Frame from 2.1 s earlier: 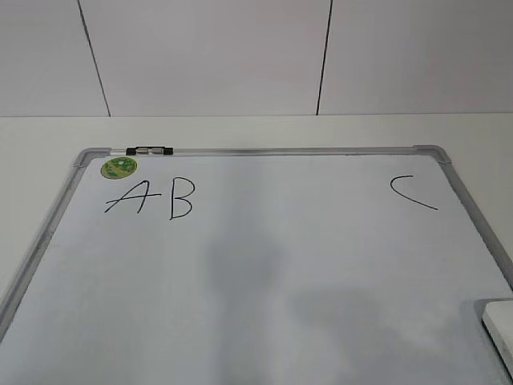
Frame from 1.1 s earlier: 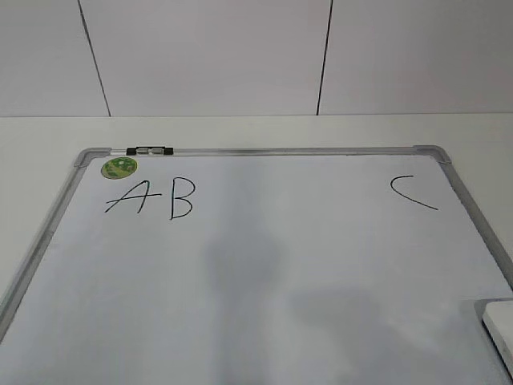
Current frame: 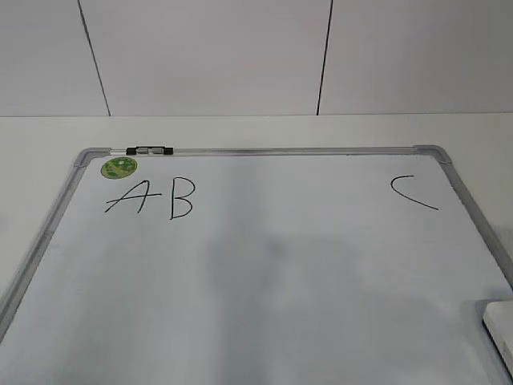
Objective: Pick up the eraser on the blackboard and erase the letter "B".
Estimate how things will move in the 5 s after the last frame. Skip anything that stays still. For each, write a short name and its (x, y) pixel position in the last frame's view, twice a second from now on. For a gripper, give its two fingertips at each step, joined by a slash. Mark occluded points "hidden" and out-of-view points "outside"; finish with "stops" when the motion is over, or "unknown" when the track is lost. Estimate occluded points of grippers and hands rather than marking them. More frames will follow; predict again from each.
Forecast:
robot's left gripper: outside outside outside outside/(15, 203) (16, 218)/(36, 217) (28, 234)/(48, 234) (35, 243)/(54, 243) (37, 247)/(56, 247) (40, 247)/(53, 247) (46, 247)/(51, 247) (47, 247)/(51, 247)

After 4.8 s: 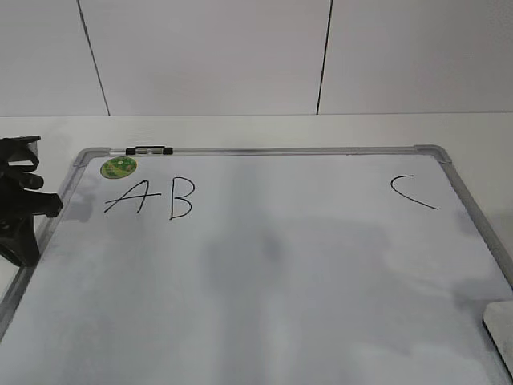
white eraser: (508, 342) (508, 342) (508, 342) (508, 342) (508, 342) (508, 341) (509, 340) (510, 337) (511, 322) (466, 267) (371, 215)
robot's right gripper: outside outside outside outside outside (508, 371)/outside (508, 380)/outside (510, 373)/outside outside (464, 279)/outside (328, 197)/(373, 192)

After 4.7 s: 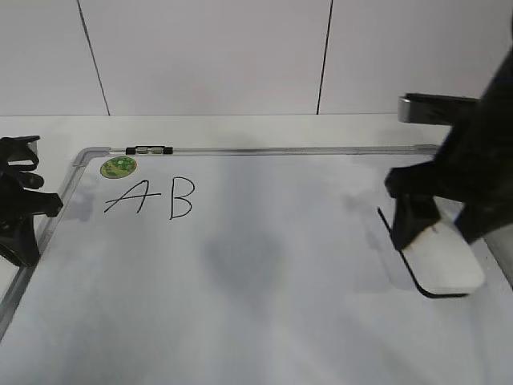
white eraser: (434, 249) (322, 189) (252, 171) (232, 182) (228, 192) (220, 195) (195, 207) (215, 192) (226, 187) (224, 185) (222, 183)
robot's right gripper: (400, 247)/(451, 247) (283, 171)/(323, 165) (222, 168)/(259, 161) (203, 173)/(239, 162) (201, 195)/(235, 182) (190, 202)/(224, 185) (167, 212)/(203, 194) (191, 196)/(226, 182) (206, 188)/(240, 175) (215, 178)/(248, 163) (202, 177)/(235, 165)

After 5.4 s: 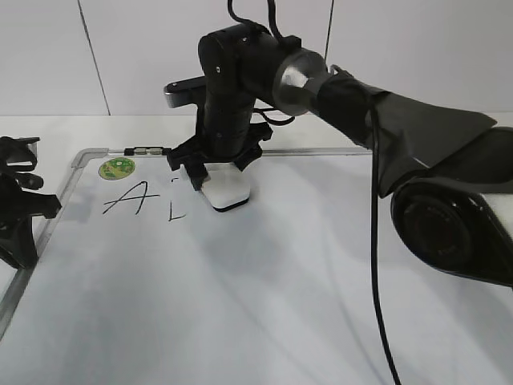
white eraser: (220, 182) (208, 188) (195, 195) (213, 183) (229, 176) (228, 189) (215, 212) (203, 225) (198, 231) (214, 220) (225, 212)
robot's right gripper: (195, 181)/(229, 169) (192, 185)/(225, 172) (166, 200)/(200, 182) (194, 186)/(227, 172) (201, 177)/(234, 165) (207, 172)/(243, 160) (167, 223)/(206, 203) (161, 221)/(199, 200) (168, 241)/(204, 218) (192, 225)/(228, 209) (206, 217)/(241, 203)

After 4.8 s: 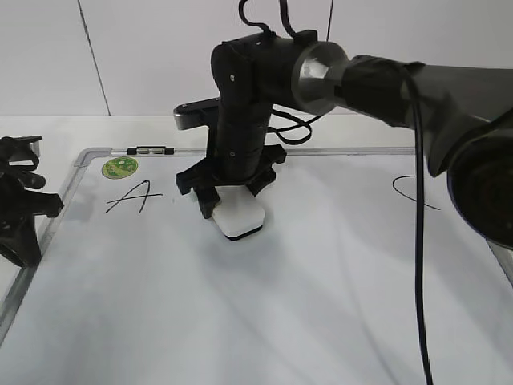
white eraser: (234, 207) (216, 218) (198, 229) (226, 203) (210, 210) (196, 219) (232, 199) (194, 221) (199, 217) (242, 191) (267, 176)
robot's right gripper: (211, 213)/(246, 200) (182, 233)/(218, 214) (168, 241)/(204, 220) (201, 211)/(237, 197) (188, 217)/(223, 201) (171, 228)/(208, 209) (215, 203)/(250, 191) (162, 231)/(199, 211) (168, 228)/(204, 209) (222, 199)/(255, 186) (243, 184)/(276, 173)

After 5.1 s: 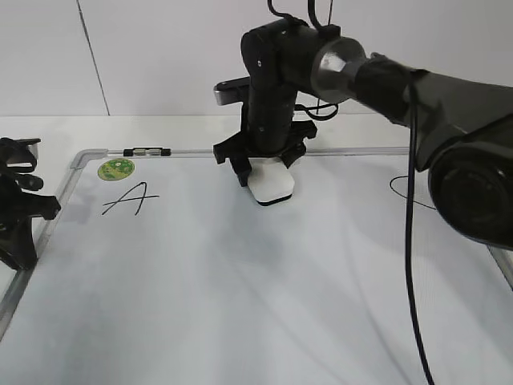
white eraser: (267, 176) (269, 154) (335, 160) (453, 208) (495, 236) (497, 235) (490, 246) (490, 248) (488, 251) (487, 254) (486, 256)
robot's right gripper: (242, 181)/(275, 171) (234, 149)/(269, 141) (295, 138)/(337, 129) (423, 200)/(475, 195) (456, 239)/(507, 236) (462, 232)/(509, 229) (455, 247)/(501, 244) (455, 249)/(501, 245) stops

